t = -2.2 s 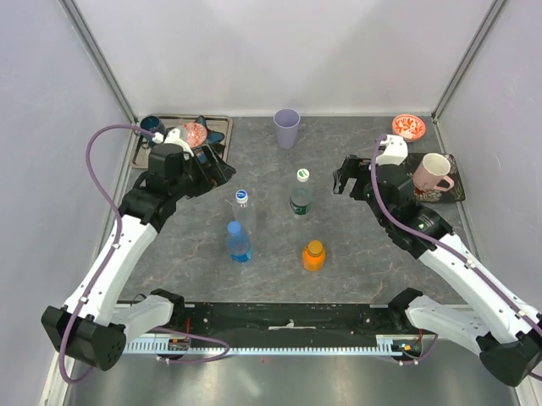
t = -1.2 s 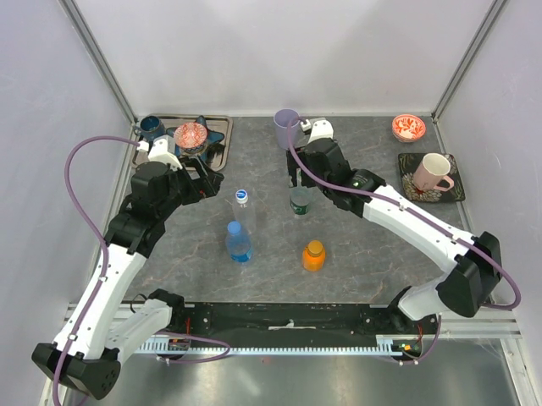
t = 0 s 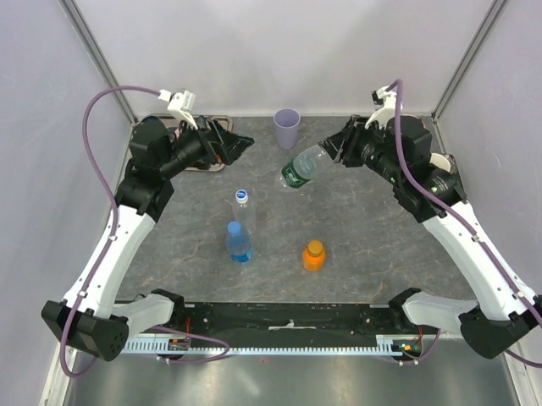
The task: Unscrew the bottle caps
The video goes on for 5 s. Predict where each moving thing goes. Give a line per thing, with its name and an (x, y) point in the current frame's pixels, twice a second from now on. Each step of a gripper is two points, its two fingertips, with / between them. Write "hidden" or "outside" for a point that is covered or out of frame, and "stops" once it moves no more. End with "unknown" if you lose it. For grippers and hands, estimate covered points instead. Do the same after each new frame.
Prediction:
clear bottle with green label: (306, 166) (278, 185) (270, 188) (267, 187) (269, 186) (287, 171) (286, 163) (286, 158) (286, 159) (285, 161) (277, 171)
white and green bottle cap: hidden hidden hidden hidden hidden (318, 133) (314, 126) (310, 121) (310, 124) (310, 124) hidden
robot's left gripper: (232, 135)/(252, 139) (287, 149)/(295, 169) (287, 164)/(294, 187) (289, 174)/(294, 193) (288, 177)/(293, 192) (294, 154)/(309, 169) (286, 143)/(304, 157) (286, 143)/(304, 156) (288, 145)/(306, 158) (289, 146)/(306, 160) (293, 156)/(302, 172)
robot's right gripper: (322, 142)/(331, 142) (302, 153)/(309, 152) (295, 153)/(300, 151) (294, 152)/(299, 151) (294, 145)/(311, 141) (317, 116)/(336, 121) (315, 110)/(331, 116) (310, 109)/(325, 115) (308, 116)/(316, 119) (308, 118)/(315, 120) (305, 127)/(312, 125)

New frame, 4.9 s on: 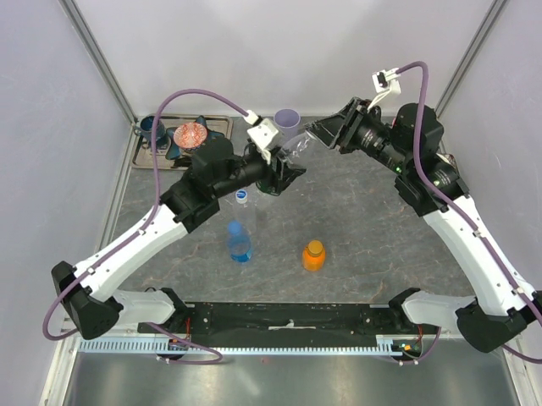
clear bottle with green label: (280, 167) (272, 179) (268, 183) (267, 183) (275, 171) (283, 160) (284, 151) (284, 151) (284, 152) (283, 156) (284, 166)
white and green bottle cap: hidden hidden (303, 146) (303, 150) (305, 135) (308, 122) (307, 112) (306, 112) hidden hidden (311, 128)
robot's left gripper: (293, 153)/(306, 168) (296, 167)/(294, 181) (296, 178)/(285, 189) (295, 180)/(284, 191) (296, 169)/(289, 182) (295, 142)/(307, 158) (284, 136)/(303, 149) (283, 136)/(302, 149) (283, 137)/(302, 150) (288, 141)/(305, 156) (304, 162)/(303, 177)
robot's right gripper: (308, 125)/(315, 125) (300, 134)/(305, 129) (296, 151)/(297, 142) (297, 160)/(298, 144) (302, 134)/(314, 114) (312, 108)/(334, 109) (309, 106)/(331, 110) (305, 106)/(320, 109) (304, 110)/(313, 111) (309, 116)/(314, 117) (310, 129)/(315, 125)

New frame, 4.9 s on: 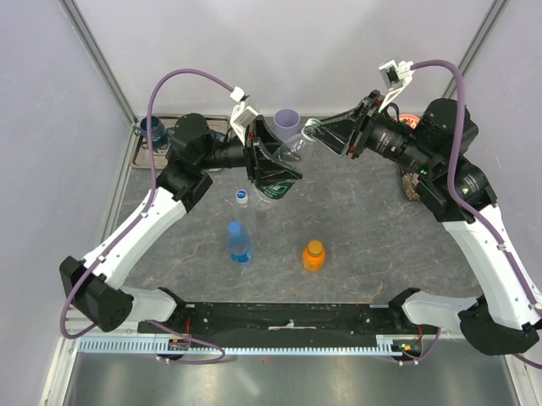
clear bottle with green label: (285, 165) (283, 175) (284, 178) (275, 163) (254, 168) (252, 177) (252, 181) (257, 180) (274, 182) (281, 189) (284, 189)
white and green bottle cap: (311, 128) (316, 133) (340, 120) hidden hidden hidden (323, 224) stops
robot's left gripper: (302, 159)/(303, 175) (304, 179)/(292, 194) (307, 178)/(297, 189) (290, 148)/(292, 163) (267, 158)/(275, 174) (263, 165)/(271, 180) (265, 171)/(273, 185) (268, 167)/(277, 181) (288, 169)/(296, 183) (300, 174)/(308, 188) (292, 159)/(309, 183)
robot's right gripper: (310, 127)/(315, 123) (305, 155)/(307, 147) (342, 115)/(348, 110) (343, 179)/(350, 179) (327, 200)/(333, 201) (323, 214)/(329, 214) (318, 223)/(334, 223) (323, 169)/(347, 172) (313, 138)/(334, 135) (298, 149)/(314, 145) (306, 150)/(312, 149)

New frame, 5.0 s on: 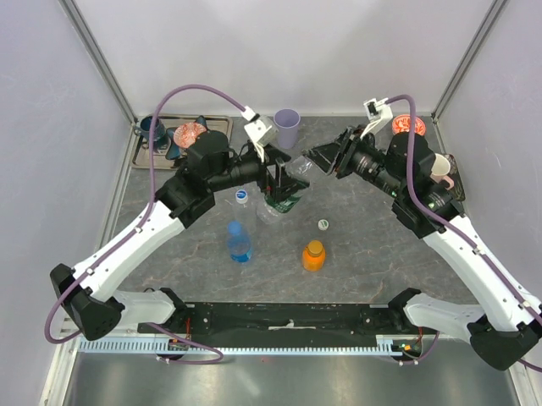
clear bottle with green label: (284, 189) (347, 130) hidden hidden (364, 151) stops
robot's left gripper: (291, 158)/(308, 181) (225, 133)/(258, 146) (224, 161)/(253, 174) (226, 173)/(255, 186) (226, 173)/(255, 186) (228, 174)/(256, 186) (229, 174)/(257, 186) stops
robot's right gripper: (307, 150)/(313, 148) (366, 97)/(376, 101) (384, 106)/(393, 109) (370, 127)/(378, 129) (370, 128)/(382, 133) (366, 137)/(385, 143) (363, 135)/(385, 142) (361, 134)/(381, 140) (360, 134)/(380, 140) (361, 135)/(379, 140) (360, 129)/(385, 136)

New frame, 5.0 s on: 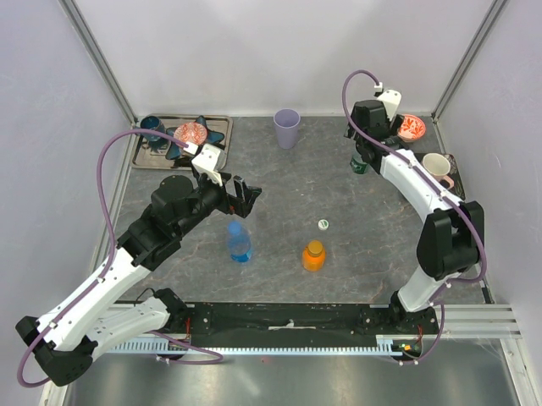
small orange bottle: (313, 256) (313, 256) (313, 256) (313, 256) (313, 256) (313, 256) (302, 221) (290, 185) (279, 187) stops
robot's left gripper: (232, 175)/(260, 188) (228, 170)/(257, 182) (197, 169)/(229, 176) (203, 182)/(234, 189) (207, 186)/(237, 193) (208, 188)/(238, 195) (209, 186)/(239, 194) (222, 118)/(249, 130) (279, 162)/(276, 177) (292, 181)/(290, 201) (290, 186)/(291, 203)
robot's right gripper: (360, 129)/(385, 136) (364, 112)/(391, 122) (281, 172)/(305, 165) (307, 229)/(334, 220) (301, 245)/(326, 236) (306, 249)/(322, 244) (309, 230)/(321, 226) (299, 172)/(310, 171) (294, 173)/(301, 171) (288, 167)/(296, 164) (286, 167)/(298, 163)

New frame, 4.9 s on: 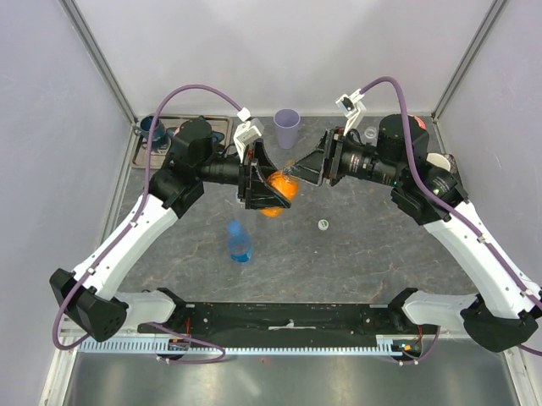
small orange bottle: (279, 191) (293, 176) (288, 170) (287, 171) (286, 175) (287, 193) (288, 212) (285, 220) (288, 212) (288, 211) (296, 190)
robot's left gripper: (291, 187)/(290, 204) (292, 173)/(305, 192) (284, 162)/(303, 179) (285, 161)/(303, 178) (287, 169)/(304, 187) (302, 190)/(303, 212) (307, 210)/(294, 229) (304, 221)/(287, 238) (304, 209)/(294, 229) (303, 207)/(296, 227) (303, 182)/(309, 204)
robot's right gripper: (286, 168)/(295, 164) (301, 141)/(320, 137) (295, 143)/(315, 142) (294, 147)/(307, 146) (298, 155)/(304, 154) (302, 174)/(307, 167) (297, 193)/(299, 182) (295, 204)/(294, 192) (298, 194)/(301, 180) (295, 189)/(305, 167) (304, 136)/(327, 126)

